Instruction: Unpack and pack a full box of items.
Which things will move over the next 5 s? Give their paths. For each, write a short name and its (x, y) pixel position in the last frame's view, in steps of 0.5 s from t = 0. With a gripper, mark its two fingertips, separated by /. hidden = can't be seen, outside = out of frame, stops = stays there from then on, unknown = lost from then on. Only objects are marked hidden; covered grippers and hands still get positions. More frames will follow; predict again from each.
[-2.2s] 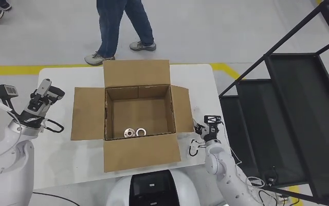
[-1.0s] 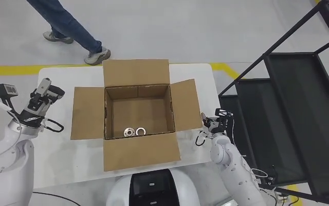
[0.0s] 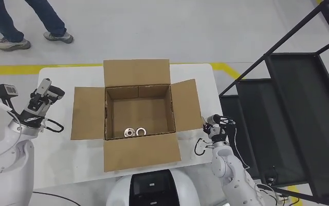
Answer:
metal cylinder: (213, 120) (213, 120) (213, 120) (213, 119) (211, 116) (216, 109) (185, 95) (182, 94) (162, 96) (138, 101) (137, 104)
robot's right gripper: (199, 117)/(224, 120) (199, 117)/(224, 120) (201, 119)/(224, 123) (202, 116)/(224, 121) (207, 114)/(216, 116) (213, 105)/(222, 106) (176, 94)/(186, 90) (173, 93)/(184, 89) (147, 100)/(156, 93) (126, 109)/(134, 100) (129, 111)/(140, 99)

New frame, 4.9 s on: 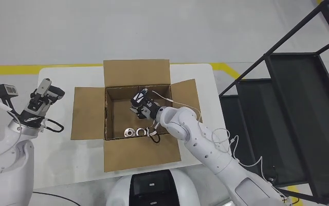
cardboard box: (139, 114) (139, 114) (139, 114) (140, 114) (135, 115) (132, 116) (132, 116) (132, 116) (132, 116) (130, 107) (130, 107)
metal cylinder: (137, 104) hidden (159, 129) (159, 129) (157, 130) hidden hidden hidden hidden hidden hidden
robot's left gripper: (60, 86)/(47, 81) (54, 86)/(46, 79) (57, 91)/(57, 80) (73, 96)/(69, 86) (98, 96)/(91, 90) (108, 97)/(107, 91) (106, 97)/(109, 92) (96, 91)/(87, 90) (85, 93)/(74, 93) (83, 93)/(71, 93) (82, 97)/(66, 101)
robot's right gripper: (131, 109)/(139, 100) (126, 118)/(147, 95) (173, 92)/(191, 89) (190, 94)/(208, 100) (174, 101)/(185, 102) (135, 107)/(153, 102) (126, 112)/(147, 105) (160, 122)/(176, 117) (162, 148)/(176, 143) (160, 147)/(162, 138) (147, 128)/(152, 122)

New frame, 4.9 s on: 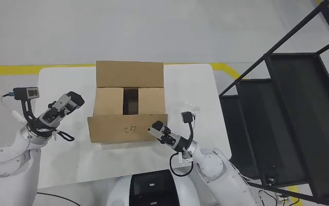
robot's left gripper: (81, 94)/(67, 97) (72, 81)/(52, 77) (83, 70)/(76, 56) (84, 72)/(81, 58) (96, 72)/(97, 61) (102, 76)/(95, 68) (106, 101)/(105, 96) (104, 111)/(105, 105) stops
robot's right gripper: (150, 131)/(153, 125) (132, 124)/(143, 116) (127, 127)/(139, 119) (123, 128)/(135, 119) (122, 131)/(135, 121) (121, 131)/(134, 122) (123, 128)/(137, 120) (146, 114)/(160, 109) (170, 106)/(192, 105) (176, 104)/(202, 105) (173, 106)/(198, 106)

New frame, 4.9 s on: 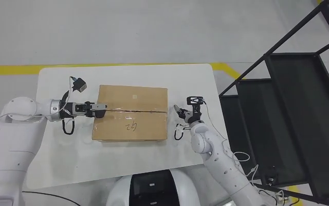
clear tape strip: (189, 107) (189, 107) (189, 107) (188, 107) (184, 109) stops
robot's right gripper: (173, 106)/(197, 106) (174, 106)/(198, 106) (186, 104)/(210, 101) (186, 106)/(206, 104) (185, 109)/(208, 107) (188, 108)/(203, 107) (201, 104)/(201, 104) (187, 105)/(206, 107) (184, 107)/(203, 109) (189, 106)/(196, 107) (195, 107)/(195, 107)

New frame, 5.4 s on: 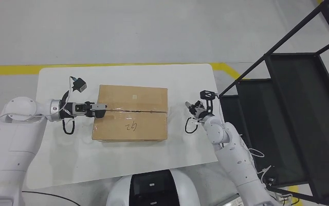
robot's right gripper: (184, 102)/(197, 104) (177, 109)/(190, 113) (177, 110)/(187, 115) (170, 105)/(172, 119) (174, 93)/(170, 109) (184, 99)/(179, 114) (183, 103)/(180, 119) (177, 91)/(171, 110) (197, 87)/(187, 103) (177, 96)/(174, 114) (192, 80)/(180, 97)

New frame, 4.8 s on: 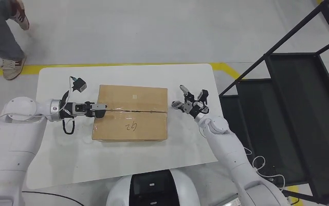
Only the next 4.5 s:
clear tape strip: (175, 106) (186, 102) (188, 100) (190, 97) (177, 101) (157, 105) (147, 106) (143, 109) (141, 111) (141, 112)
robot's left gripper: (104, 112)/(105, 106) (104, 112)/(105, 106) (104, 112)/(105, 106) (104, 112)/(105, 106) (104, 112)/(105, 106) (104, 112)/(105, 106) (104, 112)/(105, 106) (90, 107)/(80, 102) (84, 111)/(72, 108) (86, 111)/(73, 108)
robot's right gripper: (182, 84)/(173, 103) (194, 84)/(185, 99) (205, 83)/(193, 96) (194, 90)/(190, 94) (173, 100)/(173, 100) (154, 100)/(154, 100) (144, 104)/(144, 104) (137, 108)/(138, 108) (127, 115)/(140, 112) (133, 128)/(143, 115)

